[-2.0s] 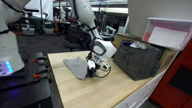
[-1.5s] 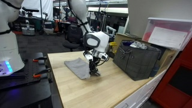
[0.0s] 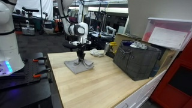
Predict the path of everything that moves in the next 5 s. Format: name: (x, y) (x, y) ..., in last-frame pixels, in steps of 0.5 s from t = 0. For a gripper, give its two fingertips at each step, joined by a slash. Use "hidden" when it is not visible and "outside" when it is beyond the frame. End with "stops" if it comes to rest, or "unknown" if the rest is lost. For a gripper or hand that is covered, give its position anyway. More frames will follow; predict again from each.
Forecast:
gray cloth: (79, 66) (78, 64) (76, 63) stops
gripper: (80, 61)/(80, 61) (75, 58)/(75, 58) (71, 57)/(71, 57) (72, 56)/(69, 55) (80, 58)/(76, 54) (82, 63)/(80, 57) (79, 63)/(77, 57) (78, 64)/(75, 58) (78, 60)/(75, 55) (77, 57)/(73, 52) (75, 53)/(72, 47)

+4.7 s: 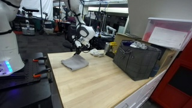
gripper: (75, 55)/(71, 49) (79, 52)/(76, 47) (87, 62)/(83, 56) (80, 68)/(78, 61) (75, 71)/(72, 63) (74, 73)/(70, 65) (72, 69)/(70, 64) (71, 65)/(70, 65) (72, 60)/(72, 59) (74, 56)/(74, 56) (79, 56)/(79, 56)

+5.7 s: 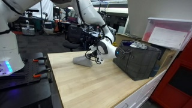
gripper: (88, 56)/(88, 55) (89, 59)/(92, 57) (90, 57)/(95, 53) (84, 56)/(87, 51) (79, 60)/(79, 54) (80, 60)/(79, 55) (80, 62)/(79, 57) (79, 63)/(79, 59) (79, 61)/(79, 60) (79, 59)/(79, 59) (78, 57)/(78, 57)

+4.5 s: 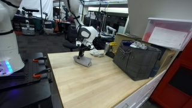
gray cloth: (83, 61) (83, 60) (84, 60) (85, 59) (86, 59) stops
gripper: (79, 59)/(78, 58) (78, 57)/(78, 56) (81, 56)/(81, 56) (84, 57)/(84, 57) (86, 59)/(85, 58) (85, 58)/(85, 55) (83, 56)/(82, 52) (83, 57)/(83, 53) (84, 57)/(84, 52) (85, 54)/(85, 50) (86, 57)/(86, 52)

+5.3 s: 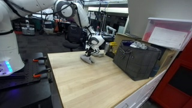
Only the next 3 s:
gripper: (86, 58)/(86, 53) (90, 56)/(90, 51) (96, 51)/(94, 47) (96, 53)/(94, 50) (94, 51)/(91, 47) (93, 44)/(88, 41) (91, 35)/(87, 32)

